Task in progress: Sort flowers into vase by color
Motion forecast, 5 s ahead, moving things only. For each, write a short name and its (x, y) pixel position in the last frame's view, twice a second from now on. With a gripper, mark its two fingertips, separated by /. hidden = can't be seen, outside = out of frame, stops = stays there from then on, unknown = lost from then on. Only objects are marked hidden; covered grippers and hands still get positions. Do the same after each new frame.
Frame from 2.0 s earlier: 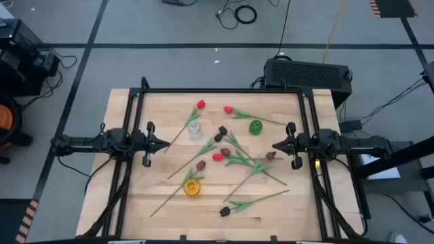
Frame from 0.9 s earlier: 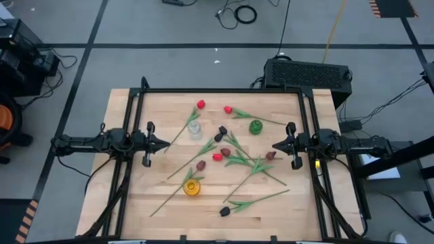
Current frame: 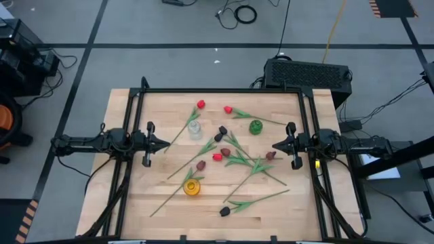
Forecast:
robot's left gripper: (170, 144)/(170, 145) (170, 144)/(170, 145) (170, 144)/(170, 145) (170, 144)/(170, 145) (170, 144)/(170, 145) (170, 144)/(170, 145) (170, 144)/(170, 145) (165, 137)/(164, 138) (147, 119)/(147, 120) (178, 130)/(178, 131) (190, 130)/(190, 131)
robot's right gripper: (272, 146)/(272, 146) (272, 146)/(272, 146) (272, 146)/(272, 146) (272, 146)/(272, 146) (272, 146)/(272, 146) (272, 146)/(272, 146) (272, 146)/(272, 146) (272, 146)/(272, 146) (272, 146)/(272, 146) (272, 145)/(272, 145) (281, 139)/(281, 139)

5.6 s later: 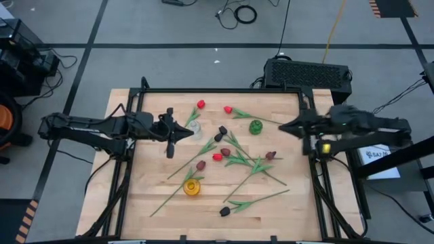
red tulip: (186, 124) (186, 124) (186, 124) (186, 124) (186, 124) (186, 124) (186, 124) (186, 124) (187, 126) (185, 126) (184, 113)
robot's left gripper: (194, 133)/(194, 134) (192, 137)/(192, 138) (188, 137)/(188, 138) (176, 132)/(176, 133) (174, 127)/(175, 128) (174, 134)/(178, 139) (175, 134)/(179, 139) (174, 136)/(177, 139) (176, 138)/(176, 138) (175, 138)/(175, 138) (174, 125)/(174, 125)
robot's right gripper: (276, 129)/(276, 129) (259, 143)/(259, 143) (248, 148)/(248, 148) (243, 150)/(243, 150) (243, 151)/(243, 151) (245, 155)/(245, 155) stops

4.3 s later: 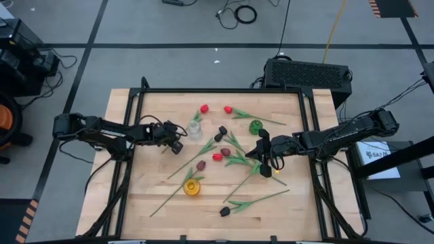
red tulip: (187, 127) (183, 121) (187, 102) (194, 94) (199, 102) (203, 109) (208, 113) (212, 114) (218, 115) (222, 117) (250, 107)
robot's left gripper: (177, 138)/(177, 138) (173, 132)/(173, 132) (177, 116)/(177, 116) (183, 110)/(183, 110) (186, 118)/(186, 118) (193, 128)/(193, 128) (201, 129)/(201, 129) (206, 130)/(206, 130) (208, 131)/(208, 131) (208, 128)/(208, 130) (207, 123)/(209, 132)
robot's right gripper: (245, 156)/(245, 156) (245, 156)/(245, 156) (244, 155)/(244, 155) (241, 149)/(241, 149) (237, 146)/(237, 146) (230, 146)/(230, 146) (224, 133)/(225, 129) (215, 129)/(217, 117) (209, 129)/(211, 119) (211, 124)/(211, 123) (244, 113)/(244, 113)

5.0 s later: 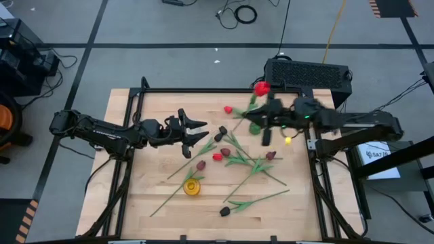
red tulip: (250, 107) (267, 98) (254, 100) (252, 101) (250, 103) (247, 104) (244, 107) (245, 111) stops
robot's right gripper: (244, 113)/(244, 113) (261, 107)/(261, 107) (253, 104)/(253, 104) (250, 105)/(250, 105) (249, 105)/(249, 105) (248, 106)/(248, 106) (247, 108)/(247, 108) (254, 114)/(257, 110) (268, 119)/(273, 111) (271, 122)/(275, 115) (269, 123)/(273, 116)

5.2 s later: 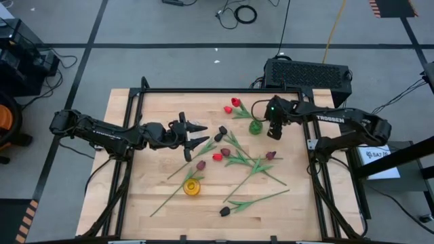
red tulip: (252, 116) (252, 116) (252, 116) (256, 111) (264, 105) (275, 99) (284, 94) (265, 107) (247, 120) (243, 125) (244, 137)
robot's left gripper: (208, 128)/(209, 137) (208, 128)/(209, 137) (208, 128)/(209, 138) (208, 128)/(209, 137) (208, 128)/(210, 137) (207, 125)/(209, 135) (208, 129)/(209, 139) (236, 145)/(237, 158) (243, 144)/(245, 161) (244, 147)/(245, 155) (243, 153)/(243, 154)
robot's right gripper: (270, 126)/(273, 118) (271, 123)/(273, 116) (271, 126)/(273, 120) (272, 121)/(272, 121) (270, 114)/(270, 114) (273, 108)/(273, 108) (272, 124)/(272, 124) (256, 139)/(256, 139) (243, 145)/(243, 145) (239, 147)/(239, 147) (239, 150)/(239, 147)

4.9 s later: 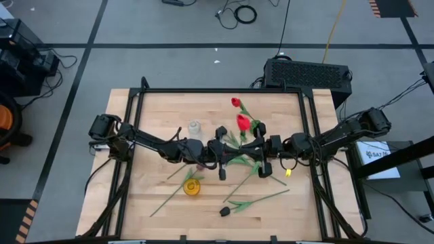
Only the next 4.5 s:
red tulip: (242, 137) (250, 135) (252, 136) (253, 137) (252, 136) (254, 137) (256, 138) (257, 138) (260, 136) (269, 127)
robot's left gripper: (244, 152)/(244, 153) (241, 156)/(241, 156) (241, 157)/(241, 157) (240, 157)/(240, 158) (240, 158)/(240, 159) (237, 160)/(237, 161) (236, 161)/(236, 161) (236, 160)/(236, 161) (236, 157)/(236, 162) (234, 155)/(234, 165)
robot's right gripper: (239, 149)/(239, 147) (245, 150)/(244, 141) (245, 149)/(245, 144) (245, 152)/(244, 142) (246, 149)/(245, 144) (245, 151)/(244, 143) (245, 146)/(245, 145) (244, 146)/(244, 146) (244, 146)/(244, 146) (257, 136)/(257, 136)

